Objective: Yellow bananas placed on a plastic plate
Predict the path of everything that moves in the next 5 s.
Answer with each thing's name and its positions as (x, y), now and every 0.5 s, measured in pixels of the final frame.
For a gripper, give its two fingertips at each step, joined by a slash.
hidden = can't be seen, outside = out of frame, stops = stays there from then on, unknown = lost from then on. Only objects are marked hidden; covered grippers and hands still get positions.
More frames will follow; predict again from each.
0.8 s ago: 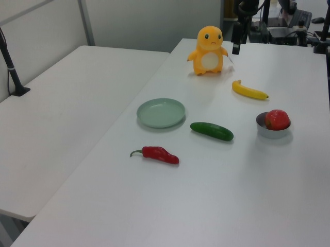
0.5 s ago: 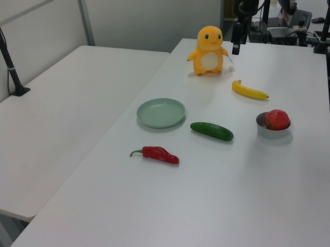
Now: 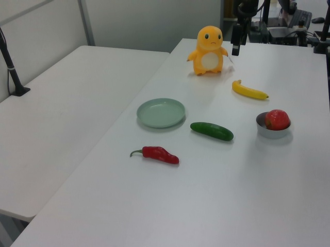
yellow banana: (249, 92) (249, 92) (249, 92) (249, 92) (249, 92) (249, 92) (249, 92) (249, 92) (249, 92) (248, 90) (244, 87)
gripper: (242, 46)/(235, 55) (237, 55)/(230, 64) (226, 74)/(218, 82) (223, 97)/(214, 107) (224, 109)/(216, 120) (227, 95)/(217, 104) (242, 76)/(230, 84) (248, 78)/(236, 86) (249, 83)/(238, 92) (246, 91)/(240, 96) (243, 91)/(240, 94)

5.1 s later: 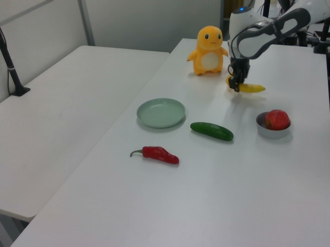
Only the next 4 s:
yellow banana: (244, 86) (217, 76) (190, 85) (169, 93) (162, 101) (158, 113) stops
gripper: (241, 89)/(238, 93) (211, 77)/(207, 80) (184, 80)/(180, 83) (163, 94)/(158, 96) (161, 95)/(155, 98) (166, 90)/(152, 95) (201, 67)/(189, 76) (240, 51)/(230, 60) (238, 63)/(228, 72)

